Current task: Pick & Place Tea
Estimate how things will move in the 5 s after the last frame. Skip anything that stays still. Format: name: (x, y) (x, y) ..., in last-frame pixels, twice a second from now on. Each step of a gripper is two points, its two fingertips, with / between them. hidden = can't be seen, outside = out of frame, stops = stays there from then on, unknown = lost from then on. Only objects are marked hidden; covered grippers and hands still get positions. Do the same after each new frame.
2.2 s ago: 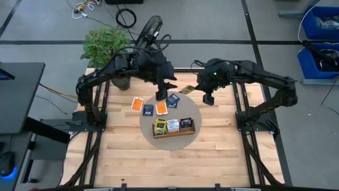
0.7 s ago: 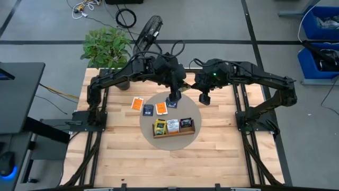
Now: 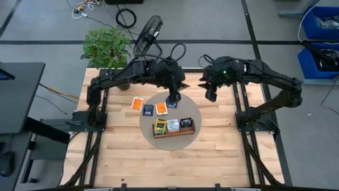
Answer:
yellow tea packet: (183, 86) (185, 98) (176, 108) (167, 118) (161, 124) (160, 125) (160, 125) stops
robot's left gripper: (183, 85)/(183, 85) (186, 96)/(186, 96) (183, 99)/(183, 99) (170, 112)/(170, 112) (164, 120)/(164, 120) (165, 116)/(165, 116) (162, 122)/(162, 123) (159, 124)/(159, 124) (162, 126)/(162, 126) (161, 126)/(162, 127) (161, 122)/(163, 128)
robot's right gripper: (198, 86)/(199, 81) (201, 84)/(203, 77) (202, 84)/(204, 78) (199, 85)/(200, 79) (189, 97)/(189, 91) (177, 110)/(176, 104) (177, 111)/(176, 105) (177, 110)/(176, 104) (176, 109)/(175, 103) (176, 107)/(175, 101) (176, 106)/(176, 100)

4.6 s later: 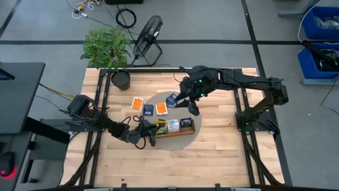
robot's left gripper: (161, 125)/(162, 126) (161, 122)/(164, 128) (155, 111)/(159, 119) (138, 93)/(144, 100) (143, 93)/(148, 101) (143, 93)/(148, 101) (143, 93)/(148, 101) (143, 93)/(148, 101) (143, 93)/(148, 101) (151, 85)/(155, 96) (168, 89)/(168, 100)
robot's right gripper: (176, 107)/(175, 101) (176, 105)/(176, 99) (177, 98)/(178, 93) (176, 101)/(179, 94) (171, 101)/(177, 97) (173, 101)/(180, 98) (175, 100)/(177, 98) (176, 97)/(176, 97) (175, 94)/(175, 94) (177, 99)/(177, 99) (177, 101)/(177, 101)

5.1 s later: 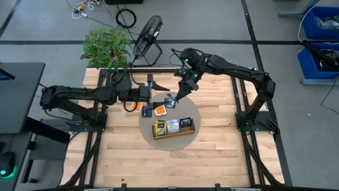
black tea packet: (173, 98) (172, 98) (173, 98) (173, 93) (172, 86) (172, 85) (172, 86) (178, 89) (176, 88) stops
robot's left gripper: (170, 90)/(170, 102) (171, 93)/(171, 100) (171, 96)/(171, 97) (171, 93)/(171, 93) (170, 85)/(170, 85) (169, 81)/(169, 82) stops
robot's right gripper: (176, 100)/(176, 100) (176, 100)/(176, 100) (176, 100)/(176, 100) (186, 87)/(184, 84) (179, 87)/(178, 81) (176, 83)/(175, 78) (173, 84)/(173, 83) (179, 88)/(179, 88) (176, 86)/(176, 86) (177, 85)/(177, 85) (174, 84)/(174, 84)

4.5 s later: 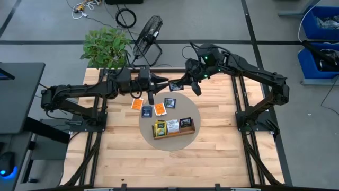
black tea packet: (176, 85) (175, 86) (174, 86) (173, 87) (172, 88) (172, 90) (171, 90) (171, 91) (175, 90) (181, 95) (183, 105)
robot's left gripper: (169, 79)/(169, 84) (169, 80)/(169, 82) (169, 82)/(169, 82) (169, 85)/(169, 85) (168, 87)/(168, 87) (169, 87)/(169, 87) (168, 88)/(168, 88) (168, 88)/(168, 88) (168, 86)/(168, 88) stops
robot's right gripper: (177, 85)/(177, 85) (174, 84)/(174, 84) (179, 83)/(179, 80) (182, 81)/(181, 76) (175, 88)/(174, 82) (174, 88)/(174, 83) (173, 88)/(173, 85) (173, 87)/(173, 87) (176, 86)/(176, 86) (183, 90)/(183, 90) (185, 101)/(185, 101)

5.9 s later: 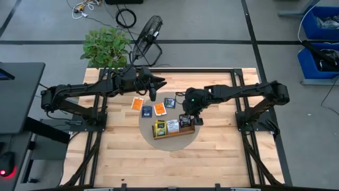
robot's left gripper: (165, 79)/(167, 83) (165, 79)/(167, 83) (165, 79)/(167, 83) (165, 79)/(167, 83) (165, 79)/(167, 83) (164, 84)/(166, 87) (153, 103)/(153, 106) (142, 108)/(142, 111) (140, 100)/(139, 104) (144, 97)/(140, 104) (143, 98)/(140, 104)
robot's right gripper: (186, 115)/(186, 115) (187, 120)/(187, 120) (186, 120)/(186, 120) (188, 123)/(187, 121) (188, 123)/(187, 118) (188, 111)/(187, 105) (191, 101)/(191, 95) (189, 101)/(189, 95) stops

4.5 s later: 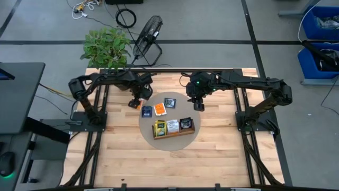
orange tea packet: (137, 104) (137, 104) (138, 103) (139, 102) (147, 101) (159, 100) (170, 101) (175, 104) (179, 103) (183, 100) (185, 99)
robot's left gripper: (144, 97)/(140, 104) (143, 98)/(140, 104) (142, 101)/(141, 103) (141, 100)/(141, 101) (149, 100)/(149, 100) (164, 92)/(164, 92) (172, 98)/(172, 98) (177, 100)/(177, 100) (178, 97)/(178, 97) (180, 91)/(180, 92) (182, 90)/(182, 90)
robot's right gripper: (188, 101)/(188, 96) (187, 101)/(187, 95) (187, 101)/(187, 95) (187, 101)/(187, 95) (191, 100)/(191, 94) (194, 99)/(194, 94) (188, 101)/(185, 98) (185, 91)/(181, 89) (184, 87)/(178, 84) (185, 88)/(177, 86) (185, 91)/(177, 88)

